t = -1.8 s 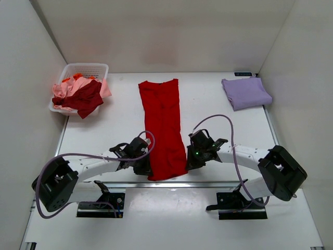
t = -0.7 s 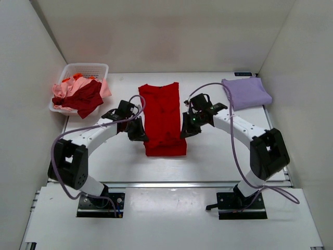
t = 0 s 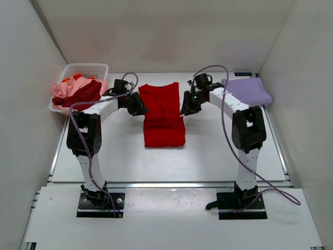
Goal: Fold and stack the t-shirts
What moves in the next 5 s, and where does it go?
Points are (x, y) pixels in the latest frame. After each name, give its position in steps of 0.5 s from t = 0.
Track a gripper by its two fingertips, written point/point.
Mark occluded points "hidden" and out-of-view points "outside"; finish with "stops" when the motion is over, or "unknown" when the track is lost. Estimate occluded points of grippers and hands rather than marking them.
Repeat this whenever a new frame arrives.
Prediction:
red t-shirt: (162, 115) (162, 115) (162, 115) (160, 122) (157, 136) (156, 140) stops
robot's left gripper: (145, 113)/(148, 111) (142, 127)/(146, 124) (144, 144)/(148, 141) (147, 134)/(147, 134) (142, 167)/(142, 167) (141, 172)/(141, 172) (141, 174)/(141, 174) stops
robot's right gripper: (181, 114)/(185, 114) (184, 123)/(191, 124) (179, 140)/(185, 142) (181, 135)/(182, 135) (178, 158)/(180, 159) (181, 153)/(188, 157) (177, 151)/(178, 151) (172, 140)/(173, 141) (181, 152)/(191, 153) (172, 164)/(180, 167) (172, 160)/(183, 166)

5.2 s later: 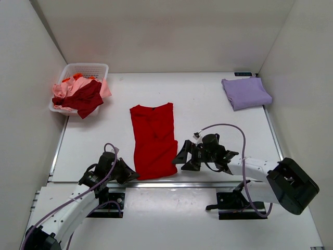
red t-shirt: (154, 141) (154, 141) (154, 145) (154, 139) (153, 129) (152, 126) (152, 125) (154, 124) (162, 121) (171, 118) (211, 105)
robot's left gripper: (139, 176)/(139, 176) (139, 176)/(139, 176) (135, 177)/(135, 177) (138, 157)/(138, 157) (134, 123)/(134, 123) (132, 102)/(139, 96) (129, 115)/(135, 109) (128, 114)/(134, 109) (127, 114)/(133, 109) (127, 115)/(133, 109) (129, 116)/(135, 110)
robot's right gripper: (171, 162)/(181, 168) (172, 171)/(174, 171) (174, 176)/(175, 176) (174, 154)/(175, 155) (169, 124)/(170, 125) (173, 107)/(184, 110) (166, 117)/(179, 120) (153, 117)/(166, 119) (157, 120)/(159, 119) (181, 106)/(184, 105) (216, 94)/(219, 93)

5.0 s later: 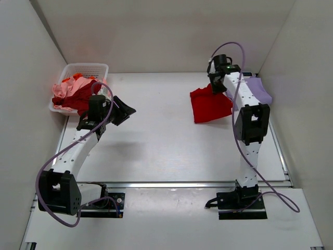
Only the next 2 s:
red t-shirt: (211, 105) (238, 92) (244, 91) stops
robot's left gripper: (129, 116)/(135, 110) (129, 117)/(135, 112) (132, 120)/(138, 115) (132, 121)/(140, 115) (138, 123)/(150, 118)
robot's right gripper: (216, 94)/(219, 93) (245, 81)/(248, 81) (258, 83)/(261, 83) (257, 74)/(267, 73) (257, 71)/(278, 69)

